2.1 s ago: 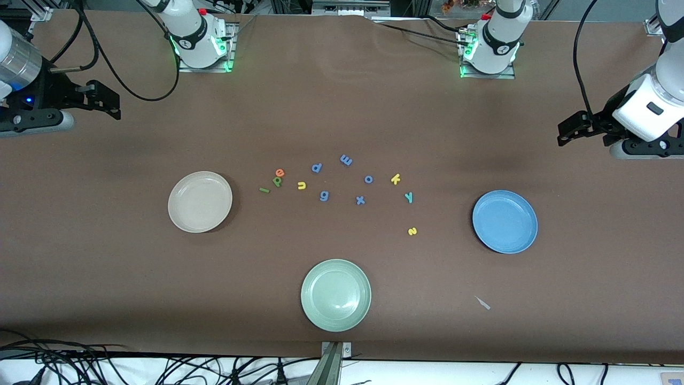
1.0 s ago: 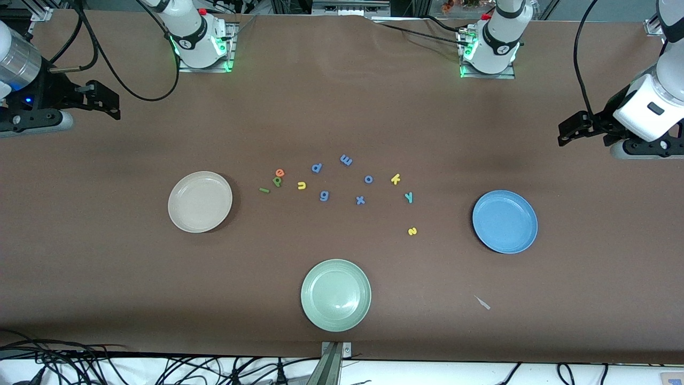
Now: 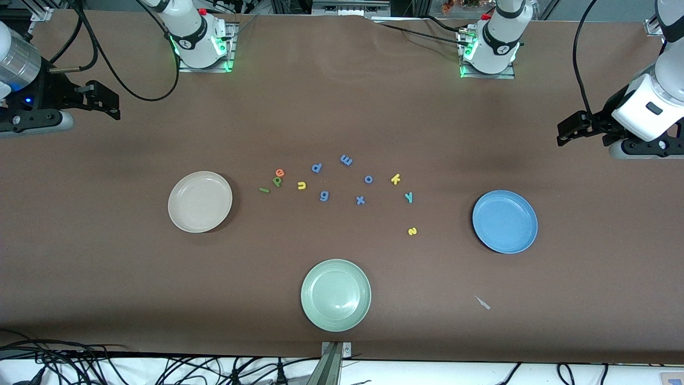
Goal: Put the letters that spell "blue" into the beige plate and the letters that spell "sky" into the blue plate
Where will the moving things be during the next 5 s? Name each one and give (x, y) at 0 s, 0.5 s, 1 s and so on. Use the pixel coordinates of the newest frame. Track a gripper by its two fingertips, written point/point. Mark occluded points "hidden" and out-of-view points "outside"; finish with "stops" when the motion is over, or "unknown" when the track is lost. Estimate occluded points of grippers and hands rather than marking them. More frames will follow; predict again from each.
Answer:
robot's left gripper: (560, 142)/(602, 142) (560, 142)/(602, 142) (560, 142)/(602, 142) (560, 142)/(602, 142) (560, 142)/(602, 142) (560, 142)/(602, 142) (560, 142)/(602, 142) (559, 142)/(601, 142) (530, 153)/(570, 157) (466, 193)/(503, 199) (434, 205)/(464, 221)
robot's right gripper: (72, 121)/(117, 116) (71, 121)/(116, 116) (71, 121)/(116, 116) (71, 121)/(116, 116) (74, 121)/(118, 116) (79, 127)/(121, 121) (87, 129)/(129, 122) (104, 142)/(143, 136) (109, 143)/(147, 137) (136, 161)/(172, 154) (209, 176)/(240, 173)

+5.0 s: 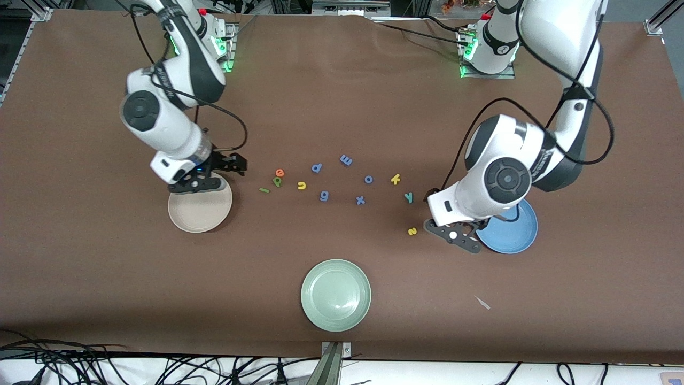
robot's left gripper: (433, 206)/(463, 222) (430, 219)/(446, 246) (412, 219)/(422, 246) (412, 219)/(418, 244) (411, 223)/(416, 244) (412, 231)/(413, 238) (421, 233)/(423, 240) (470, 226)/(473, 233) (491, 211)/(495, 217) (497, 214)/(501, 220) (488, 208)/(503, 228)
robot's right gripper: (211, 176)/(241, 173) (232, 183)/(260, 184) (240, 186)/(266, 189) (249, 186)/(275, 190) (252, 188)/(276, 190) (253, 189)/(275, 191) (257, 191)/(272, 192) (259, 192)/(269, 193) (234, 195)/(245, 195) (202, 202)/(221, 200) (231, 188)/(255, 191)

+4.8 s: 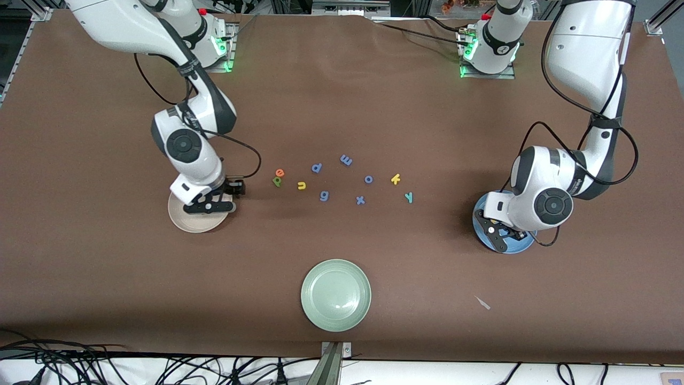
green letter b: (277, 182) hidden hidden hidden hidden hidden hidden (210, 200) stops
teal letter y: (408, 197) (408, 197) hidden hidden hidden hidden hidden hidden (491, 217) stops
robot's left gripper: (493, 212)/(502, 226) (465, 199)/(488, 220) (412, 187)/(441, 194) (392, 191)/(419, 190) (398, 193)/(413, 192) (405, 195)/(412, 194) (430, 199)/(437, 200) (477, 208)/(492, 211) (431, 193)/(460, 197) (387, 165)/(414, 173) (392, 169)/(411, 188)
robot's right gripper: (212, 197)/(237, 196) (255, 182)/(276, 189) (266, 180)/(286, 187) (273, 182)/(284, 185) (248, 187)/(257, 188) (197, 199)/(212, 197) (227, 182)/(252, 185) (259, 171)/(282, 178) (263, 169)/(285, 177) (272, 170)/(284, 173) (268, 174)/(276, 176)

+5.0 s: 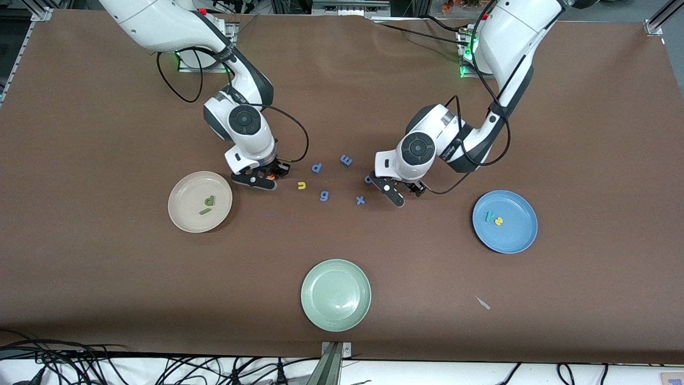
yellow letter u: (301, 185) (301, 185) (301, 185) (301, 185) hidden hidden hidden hidden (217, 211) stops
yellow letter k: hidden hidden hidden hidden (395, 179) hidden hidden hidden (499, 212) hidden hidden
robot's left gripper: (392, 169)/(412, 189) (395, 175)/(407, 189) (400, 182)/(400, 182) (397, 178)/(404, 186) (389, 169)/(403, 187) (394, 176)/(400, 184) (398, 178)/(402, 184) (444, 182)/(449, 187) (492, 192)/(498, 197) (490, 191)/(514, 211) (519, 185)/(553, 207)
robot's right gripper: (267, 174)/(276, 176) (218, 192)/(227, 191) (209, 191)/(235, 189) (261, 178)/(285, 184) (290, 181)/(313, 186) (296, 183)/(309, 186) (290, 189)/(299, 190) (227, 198)/(237, 197) (181, 200)/(204, 195) (175, 194)/(207, 189) (126, 155)/(166, 152)

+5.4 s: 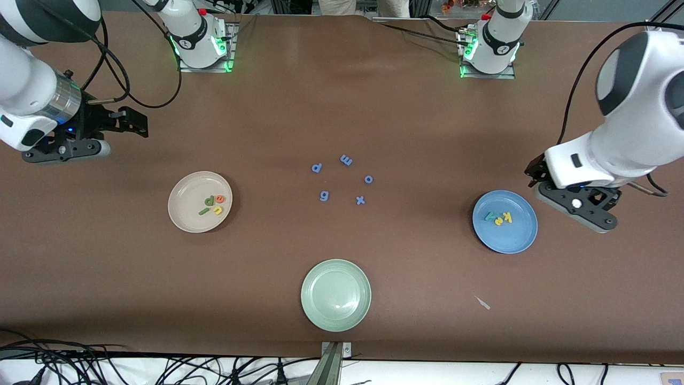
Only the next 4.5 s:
robot's left gripper: (533, 184)/(573, 206) (551, 181)/(594, 189) (553, 156)/(594, 158) (551, 150)/(592, 152) (552, 150)/(593, 153) (547, 150)/(588, 154) (541, 149)/(582, 153) (546, 150)/(587, 153) stops
robot's right gripper: (104, 139)/(145, 134) (102, 140)/(142, 132) (84, 140)/(127, 133) (84, 140)/(127, 133) (80, 140)/(124, 133) (78, 144)/(122, 137) stops

